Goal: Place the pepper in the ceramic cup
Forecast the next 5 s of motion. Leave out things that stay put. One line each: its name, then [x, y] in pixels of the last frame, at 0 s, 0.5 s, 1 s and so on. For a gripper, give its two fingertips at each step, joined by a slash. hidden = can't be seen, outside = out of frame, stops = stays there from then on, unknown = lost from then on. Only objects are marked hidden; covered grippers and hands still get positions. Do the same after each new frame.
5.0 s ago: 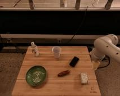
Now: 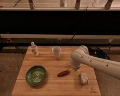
robot's right gripper: [74, 78]/[68, 66] [73, 78]/[67, 66] [73, 78]/[66, 67] [72, 79]/[66, 67] [72, 79]/[65, 68] [72, 79]/[65, 68] [72, 79]/[64, 68] [71, 79]/[64, 68] [67, 79]/[59, 69] [66, 78]/[59, 69] [66, 75]/[64, 72]

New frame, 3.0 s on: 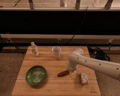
dark red pepper: [64, 73] [64, 73] [64, 73] [64, 73] [64, 73] [64, 72] [65, 71] [65, 70] [65, 69] [65, 68] [66, 67]
robot's right gripper: [72, 79]/[64, 68] [71, 79]/[64, 68] [67, 79]/[59, 69] [66, 78]/[59, 69] [66, 75]/[64, 72] [67, 74]/[65, 73] [67, 74]/[66, 72] [67, 74]/[66, 72] [68, 74]/[66, 72] stops

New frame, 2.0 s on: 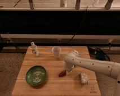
dark red pepper: [64, 73] [64, 72] [65, 71] [65, 70] [65, 69] [65, 68] [66, 67] [66, 66] [66, 66] [67, 65] [67, 64]
robot's right gripper: [66, 75]/[64, 72] [67, 74]/[65, 73] [67, 74]/[66, 72] [67, 74]/[66, 72] [68, 74]/[66, 72] [68, 73]/[66, 71] [68, 73]/[66, 71] [68, 73]/[67, 71] [68, 71]/[67, 70] [69, 69]/[67, 68] [69, 65]/[67, 63]

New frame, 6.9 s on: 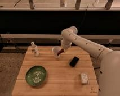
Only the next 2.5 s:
dark red pepper: [61, 51] [59, 50] [56, 49] [54, 47] stops
robot's right gripper: [63, 53]/[62, 52] [62, 53]/[60, 51] [58, 49]/[58, 49] [56, 48]/[55, 48] [56, 49]/[56, 48] [59, 51]/[53, 46]

